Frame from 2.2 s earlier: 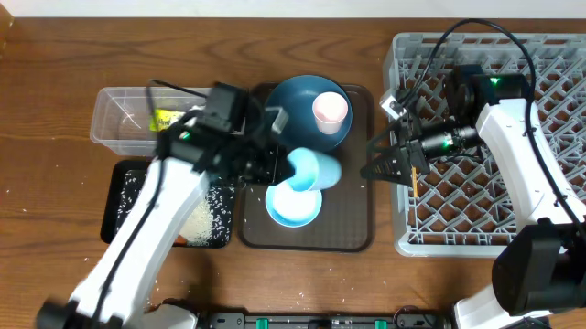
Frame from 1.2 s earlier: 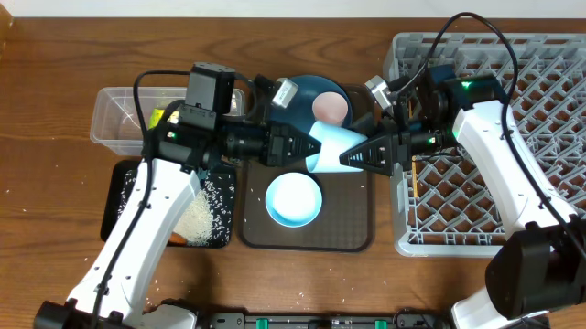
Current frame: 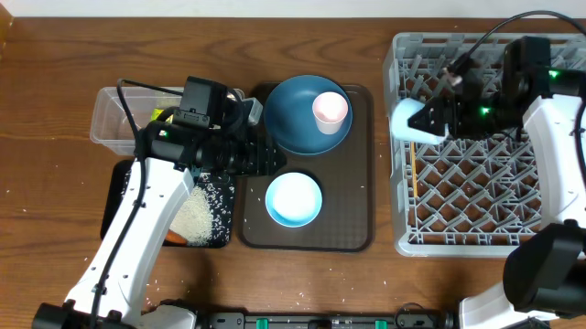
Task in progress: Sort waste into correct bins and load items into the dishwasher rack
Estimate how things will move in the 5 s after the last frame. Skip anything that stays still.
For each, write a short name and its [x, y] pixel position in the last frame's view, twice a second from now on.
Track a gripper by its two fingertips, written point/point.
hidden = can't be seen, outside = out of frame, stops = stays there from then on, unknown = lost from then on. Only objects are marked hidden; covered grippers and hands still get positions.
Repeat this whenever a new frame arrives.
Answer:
light blue cup: [418, 122] [439, 132] [437, 142] [432, 147] [427, 148] [422, 150] stops
robot's left gripper: [259, 161]/[287, 160] [255, 161]/[291, 159] [254, 161]/[292, 159] [254, 161]/[292, 159] [254, 161]/[292, 159] [254, 161]/[292, 159] [254, 161]/[292, 159] [258, 139]/[295, 140] [283, 101]/[317, 100] [300, 112]/[327, 107] [308, 118]/[325, 115]
robot's right gripper: [415, 123]/[435, 126] [432, 135]/[459, 139] [421, 146]/[449, 148] [421, 142]/[449, 145] [420, 144]/[447, 146] [412, 140]/[458, 145] [416, 128]/[464, 133] stops

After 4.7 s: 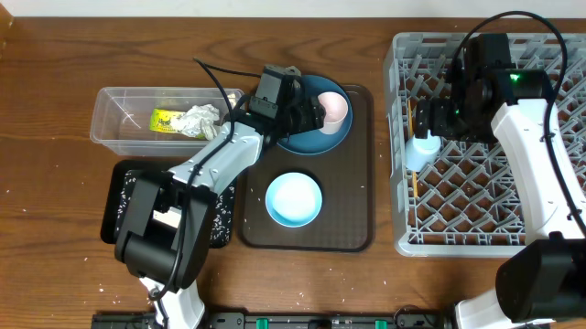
pink cup: [330, 112] [331, 114] [329, 115] [328, 117] [327, 120] [327, 131] [337, 144] [335, 148] [334, 146] [332, 142] [392, 155]
robot's left gripper: [301, 115]/[325, 110] [314, 121]/[328, 119] [316, 118]/[317, 118] [312, 99]/[312, 99] [310, 117]/[310, 117] [309, 135]/[309, 135] [322, 145]/[322, 145] [324, 148]/[324, 147] [326, 149]/[326, 148] [329, 152]/[331, 151] [331, 156]/[338, 155]
robot's right gripper: [416, 129]/[464, 133] [417, 129]/[464, 133] [417, 129]/[464, 133] [417, 129]/[464, 133] [415, 126]/[462, 130] [383, 137]/[413, 144] [368, 161]/[373, 144] [349, 170]/[351, 153] [348, 164]/[349, 146] [347, 150]/[348, 133] [383, 133]/[397, 126]

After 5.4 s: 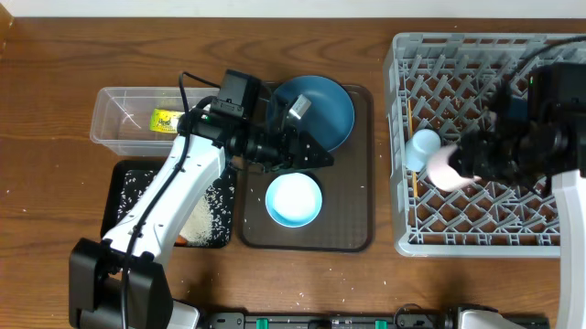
pink cup: [452, 168] [481, 178] [473, 181] [461, 192] [457, 196] stops
robot's left gripper: [322, 164]/[333, 161] [313, 167]/[326, 164] [311, 169]/[324, 166] [311, 170]/[324, 167] [310, 170]/[325, 167] [279, 194]/[297, 192] [252, 204]/[271, 202] [263, 211]/[268, 210] [269, 208]/[270, 208] [281, 209]/[282, 209] [283, 211]/[284, 211]
robot's right gripper: [456, 163]/[485, 169] [475, 167]/[505, 176] [468, 169]/[497, 178] [455, 181]/[484, 190] [440, 171]/[487, 186] [412, 169]/[456, 175] [397, 174]/[440, 176] [397, 174]/[440, 175] [393, 179]/[435, 179] [351, 191]/[374, 181] [322, 199]/[338, 190]

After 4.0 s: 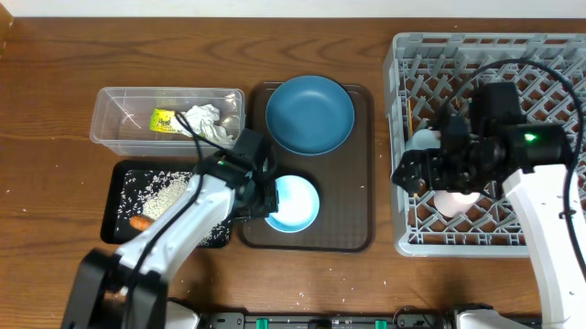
small light blue bowl: [290, 204] [295, 205] [300, 207] [305, 208] [309, 197] [336, 115] [421, 57] [482, 78] [515, 93] [505, 104] [495, 114]
robot's left gripper: [269, 208]/[270, 208] [281, 209]/[282, 209] [283, 211]/[284, 211] [283, 211]/[284, 211] [280, 208]/[294, 208] [274, 200]/[308, 200] stops
robot's right gripper: [393, 179]/[435, 179] [351, 191]/[374, 181] [322, 199]/[338, 190] [324, 201]/[331, 197] [328, 188]/[328, 188] [373, 103]/[373, 103] [471, 50]/[471, 50] [555, 56]/[555, 56] [542, 67]/[542, 67] [511, 75]/[518, 71] [455, 85]/[480, 65]

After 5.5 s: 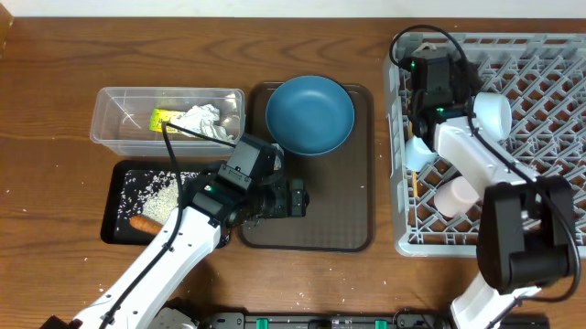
dark blue plate: [310, 115] [310, 115] [310, 115] [310, 115] [310, 115] [310, 115] [311, 119] [312, 122] [313, 129] [319, 137] [333, 111]
robot's right gripper: [439, 89]/[471, 68] [369, 100]/[410, 83] [312, 128]/[345, 115] [275, 136]/[306, 118] [251, 146]/[279, 126] [256, 149]/[280, 133] [264, 154]/[280, 143] [276, 147]/[276, 147] [273, 147]/[273, 147] [280, 155]/[280, 155] [293, 130]/[293, 130]

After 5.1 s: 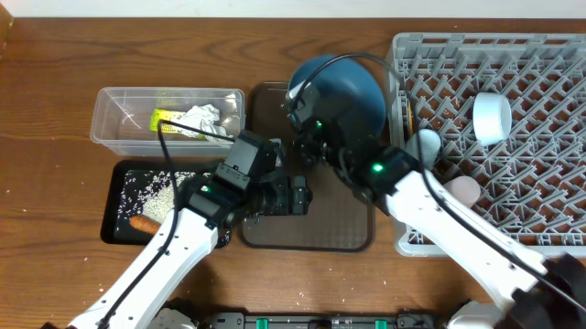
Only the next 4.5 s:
dark blue plate: [337, 100] [421, 66] [503, 49] [526, 75] [547, 91] [562, 104] [568, 112] [572, 118] stops
robot's right gripper: [293, 121]/[293, 121] [364, 82]/[364, 82] [495, 54]/[495, 54] [531, 73]/[531, 73] [562, 81]/[562, 81] outside outside outside outside outside

